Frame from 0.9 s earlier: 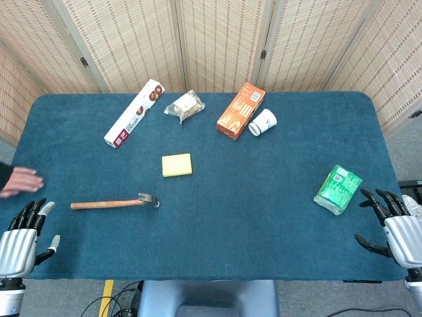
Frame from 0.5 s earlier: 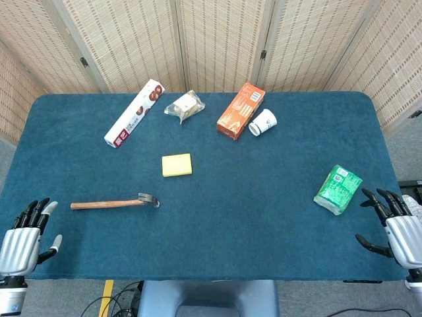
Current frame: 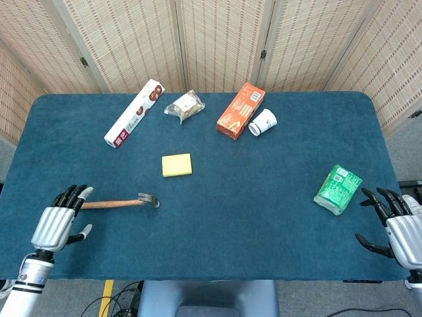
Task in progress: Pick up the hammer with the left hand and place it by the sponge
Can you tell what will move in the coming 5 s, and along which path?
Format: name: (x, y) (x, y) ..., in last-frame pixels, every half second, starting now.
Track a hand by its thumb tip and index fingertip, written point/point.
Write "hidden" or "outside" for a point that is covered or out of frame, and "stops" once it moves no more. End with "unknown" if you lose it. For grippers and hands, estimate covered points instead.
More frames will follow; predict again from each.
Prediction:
wooden-handled claw hammer: (119, 203) (119, 203) (119, 203) (119, 203) (119, 203) (118, 204) (117, 205) (113, 205) (120, 196) (123, 176) (127, 164)
left robot hand: (90, 226)/(92, 188) (120, 221)/(126, 187) (128, 217)/(134, 192) (131, 212)/(136, 194) (131, 209)/(136, 195) (131, 208)/(135, 196) (129, 207)/(133, 197) (129, 206)/(131, 195) (136, 199)/(138, 186) (140, 178)/(142, 166) (144, 166)/(147, 155)
right robot hand: (356, 234)/(362, 188) (360, 236)/(368, 189) (361, 235)/(369, 189) (361, 235)/(368, 188) (361, 234)/(369, 188) (361, 234)/(369, 189) (361, 235)/(369, 189) (361, 235)/(369, 189) (363, 236)/(371, 190) (365, 236)/(373, 190) (366, 236)/(375, 190)

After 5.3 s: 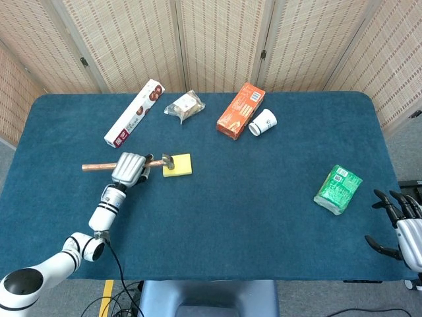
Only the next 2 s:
wooden-handled claw hammer: (131, 164) (130, 165) (134, 176) (133, 187) (132, 186)
left robot hand: (148, 168)/(152, 157) (150, 164)/(152, 152) (153, 177)/(154, 165) (148, 190)/(149, 173) (130, 199)/(131, 160)

